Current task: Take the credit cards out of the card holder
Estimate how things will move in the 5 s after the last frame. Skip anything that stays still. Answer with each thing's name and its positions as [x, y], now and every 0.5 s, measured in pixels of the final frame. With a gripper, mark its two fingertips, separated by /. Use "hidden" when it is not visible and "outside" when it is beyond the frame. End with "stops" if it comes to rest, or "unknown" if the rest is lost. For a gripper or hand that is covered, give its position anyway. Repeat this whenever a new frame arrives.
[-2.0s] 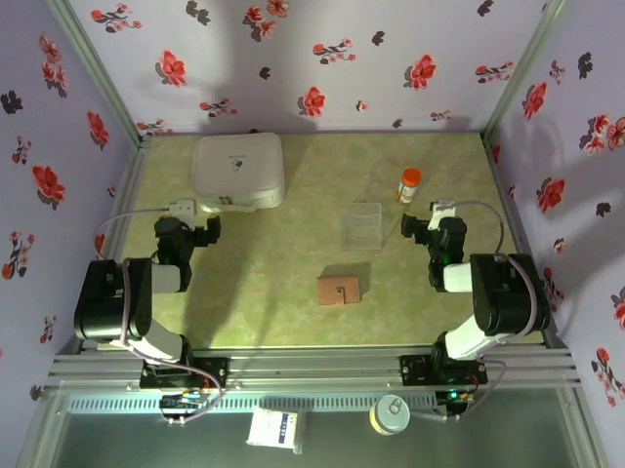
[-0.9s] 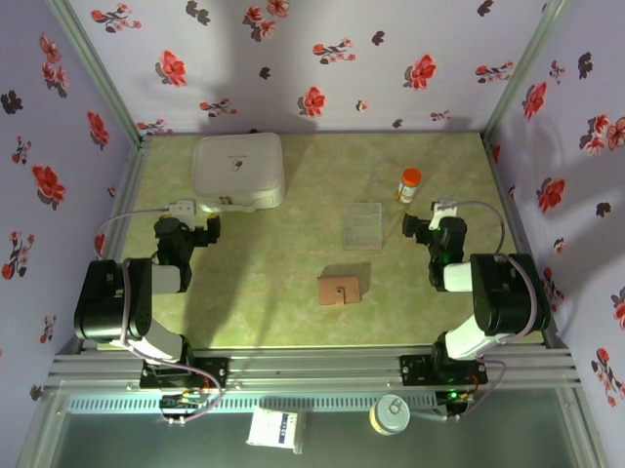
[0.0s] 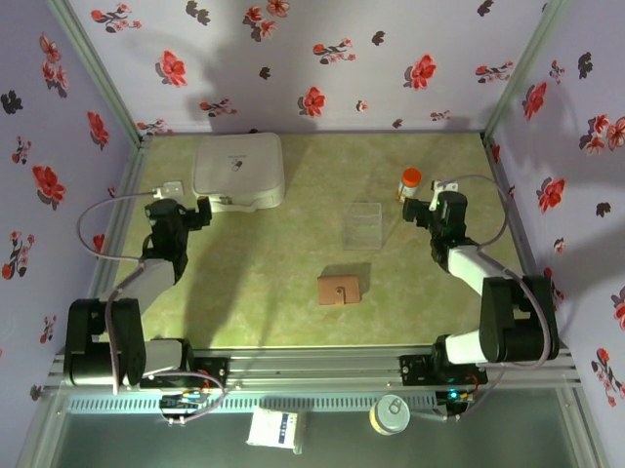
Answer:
clear plastic card stand: [362, 226] [362, 226] [362, 226] [361, 225] [354, 220] [346, 214] [335, 205] [327, 198] stops
robot's left gripper: [164, 203]/[199, 199] [164, 200]/[200, 189] [171, 206]/[207, 199] [176, 212]/[212, 208] stops
robot's right gripper: [413, 200]/[446, 204] [396, 212]/[416, 216] [388, 223]/[394, 224] [382, 230]/[390, 232] [377, 235]/[383, 236] [359, 220]/[361, 220] [344, 205]/[345, 205] [343, 205]/[348, 205] [339, 235]/[349, 235] [321, 294]/[337, 293] [318, 312]/[349, 314]

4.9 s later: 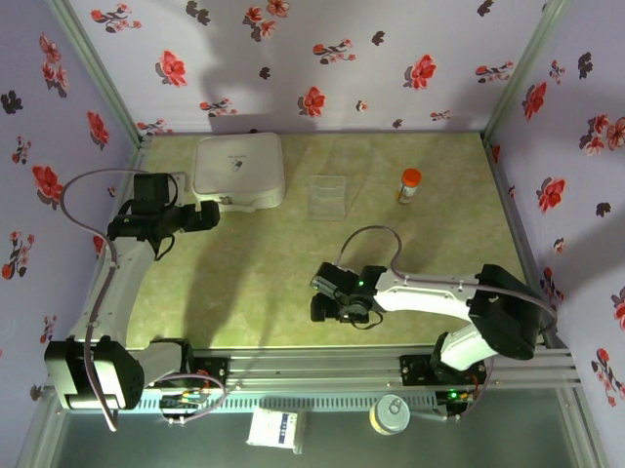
brown leather card holder: hidden [333, 289] [315, 274] [306, 270] [312, 270] [316, 268] [317, 261] [317, 259] [320, 263] stops
robot's left gripper: [176, 215]/[212, 211] [176, 215]/[212, 211] [175, 216]/[211, 212] [175, 217]/[211, 213] [175, 217]/[211, 213] [175, 217]/[211, 213] [204, 227]/[234, 216] [246, 250]/[269, 238] [260, 250]/[279, 239] [288, 250]/[291, 247] [295, 251]/[295, 251]
robot's right gripper: [320, 314]/[349, 315] [315, 296]/[348, 300] [297, 273]/[330, 273] [289, 268]/[322, 266] [299, 274]/[330, 270] [303, 271]/[329, 268] [305, 261]/[330, 261] [305, 260]/[330, 261] [307, 264]/[337, 265] [317, 259]/[333, 258] [319, 262]/[329, 261]

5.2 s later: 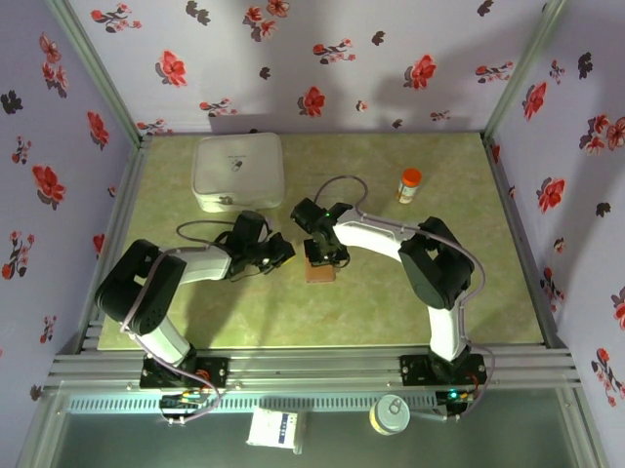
brown leather card holder: [320, 263] [320, 263] [320, 263] [320, 263] [320, 263] [320, 262] [317, 259] [309, 258] [305, 259] [309, 261] [310, 262]
robot's left gripper: [295, 254]/[295, 254] [308, 252]/[308, 252] [308, 254]/[308, 254] [308, 253]/[308, 253] [308, 252]/[308, 252] [298, 242]/[298, 242] [280, 238]/[280, 238] [274, 243]/[274, 243] [279, 251]/[279, 251] [285, 258]/[285, 258] [285, 260]/[285, 260]
robot's right gripper: [320, 262]/[327, 261] [324, 261]/[325, 261] [334, 256]/[342, 255] [339, 261]/[346, 261] [339, 263]/[343, 263] [337, 255]/[339, 255] [328, 248]/[330, 249] [312, 244]/[314, 244] [320, 247]/[322, 247] [344, 257]/[346, 257] [345, 262]/[347, 262]

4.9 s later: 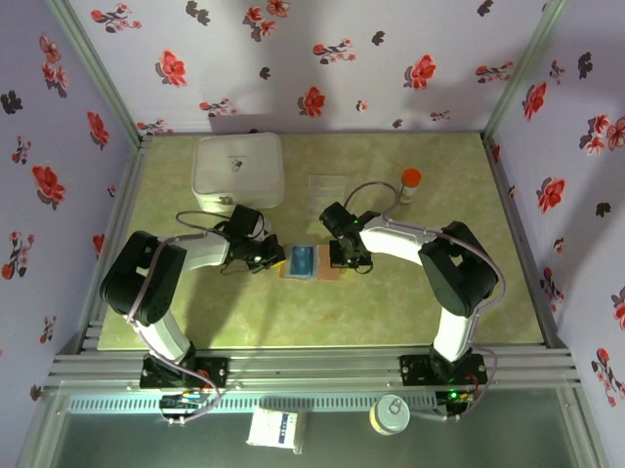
robot's right gripper: [345, 263]/[347, 263] [346, 260]/[349, 259] [354, 260]/[360, 259] [357, 261]/[367, 260] [352, 256]/[367, 256] [334, 244]/[350, 245] [306, 250]/[316, 252] [295, 251]/[305, 253] [326, 254]/[338, 256] [335, 259]/[353, 260] [336, 260]/[353, 261]

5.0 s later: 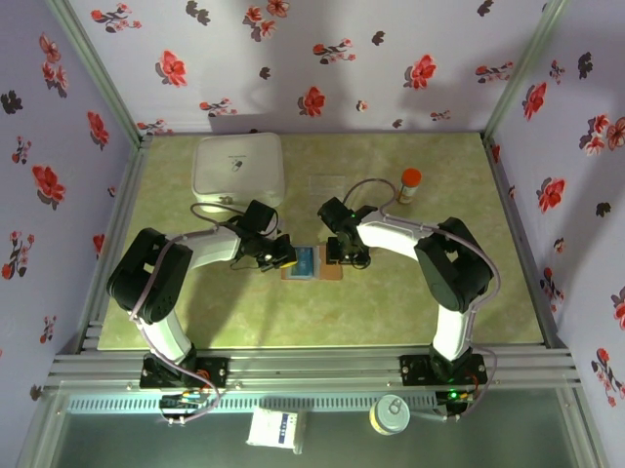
robot's right gripper: [336, 260]/[353, 261] [318, 249]/[334, 251] [303, 255]/[312, 258] [303, 258]/[310, 260] [308, 259]/[315, 261] [309, 257]/[316, 258] [303, 257]/[309, 259] [307, 259]/[313, 260] [309, 259]/[317, 261] [315, 255]/[323, 257] [315, 255]/[322, 258]

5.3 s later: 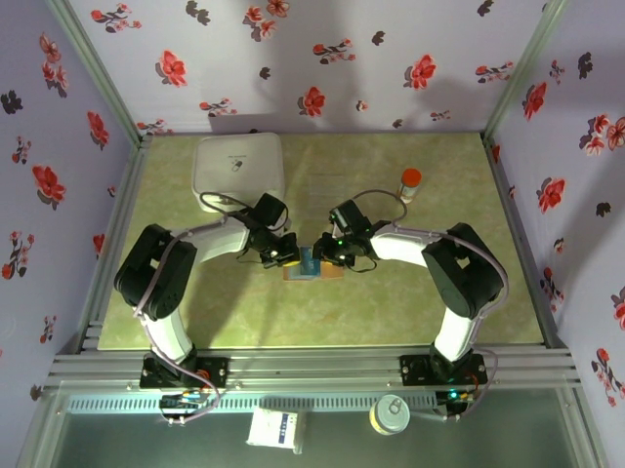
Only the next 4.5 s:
blue credit card: [310, 261] [311, 261] [311, 260] [316, 260] [324, 258] [333, 240] [333, 221] [333, 200] [330, 201] [330, 207]
robot's left gripper: [298, 262]/[298, 261] [299, 262]/[299, 262] [299, 262]/[299, 262] [298, 262]/[299, 262] [297, 261]/[297, 261] [290, 247]/[290, 247] [283, 241]/[283, 241] [277, 235]/[277, 235] stops
robot's right gripper: [315, 256]/[322, 258] [317, 258]/[323, 261] [314, 257]/[317, 259] [320, 255]/[321, 256] [329, 254]/[330, 254] [336, 235]/[336, 235] [335, 218]/[335, 217] [333, 197]/[334, 196] [328, 196]/[328, 195] [329, 206]/[329, 206]

